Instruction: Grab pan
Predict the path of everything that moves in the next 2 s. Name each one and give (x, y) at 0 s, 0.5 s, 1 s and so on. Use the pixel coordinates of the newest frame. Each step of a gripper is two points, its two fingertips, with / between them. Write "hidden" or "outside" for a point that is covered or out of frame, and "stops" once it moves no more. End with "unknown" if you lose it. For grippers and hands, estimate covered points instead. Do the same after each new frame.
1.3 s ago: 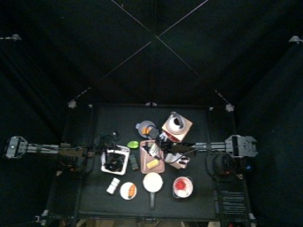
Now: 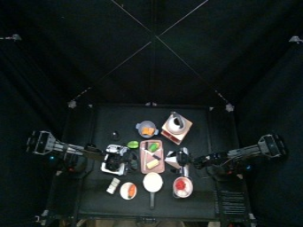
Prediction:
left gripper: (127, 154)/(123, 170) (133, 161)/(132, 175) (138, 167)/(140, 180) (142, 172)/(145, 183) (143, 176)/(145, 181)
right gripper: (171, 169)/(170, 155) (173, 170)/(171, 157) (176, 171)/(172, 158) stops

